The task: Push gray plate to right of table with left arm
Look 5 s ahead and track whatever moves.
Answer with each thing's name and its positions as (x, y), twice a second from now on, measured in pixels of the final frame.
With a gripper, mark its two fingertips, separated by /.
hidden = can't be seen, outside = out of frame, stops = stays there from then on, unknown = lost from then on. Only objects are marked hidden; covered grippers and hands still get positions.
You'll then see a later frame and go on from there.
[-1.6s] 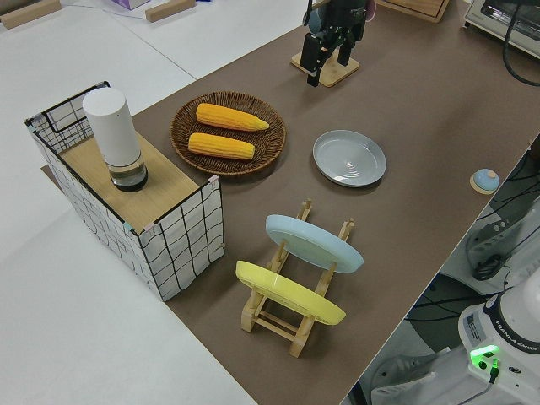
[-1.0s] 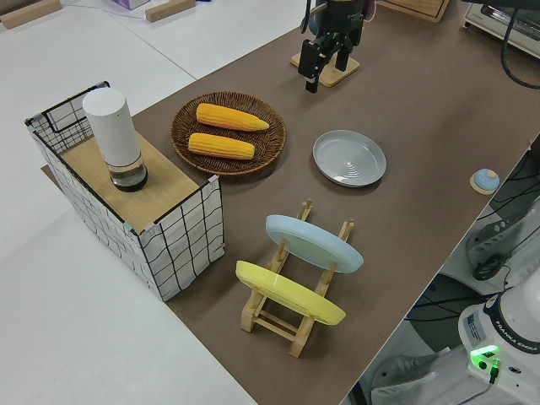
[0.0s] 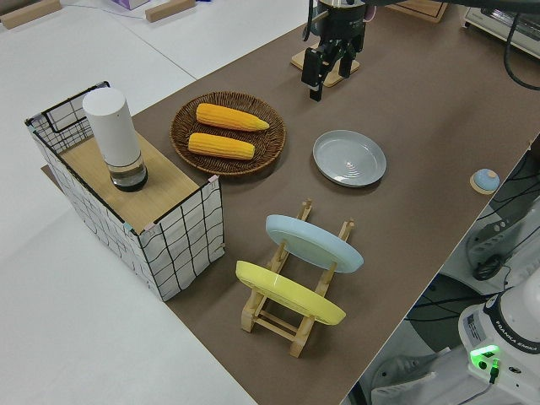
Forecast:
gray plate: (349, 158) (349, 158) (349, 158) (349, 158) (349, 158) (349, 158) (349, 158) (350, 158) (350, 160) (352, 160) (360, 150)
black robot gripper: (316, 100)/(343, 77) (319, 121)/(346, 97) (322, 141)/(348, 118) (322, 159)/(348, 135) (322, 175)/(347, 151) (322, 191)/(346, 168) (324, 194)/(347, 170) (326, 193)/(346, 172) (330, 188)/(341, 176) (334, 182)/(339, 177) (347, 174)/(351, 170)

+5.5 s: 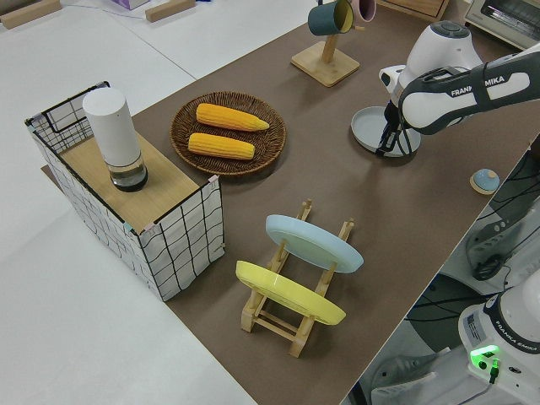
gray plate: (386, 132) (407, 120) (428, 108) (448, 97) stops
black robot gripper: (379, 155)/(382, 151) (403, 143)/(406, 139) (427, 131)/(430, 126) (450, 119)/(452, 114) (448, 114)/(450, 105) (447, 109)/(447, 96) (444, 102)/(443, 84) (422, 73)/(423, 55) (399, 48)/(403, 30) (367, 56)/(382, 37) (335, 64)/(361, 44)

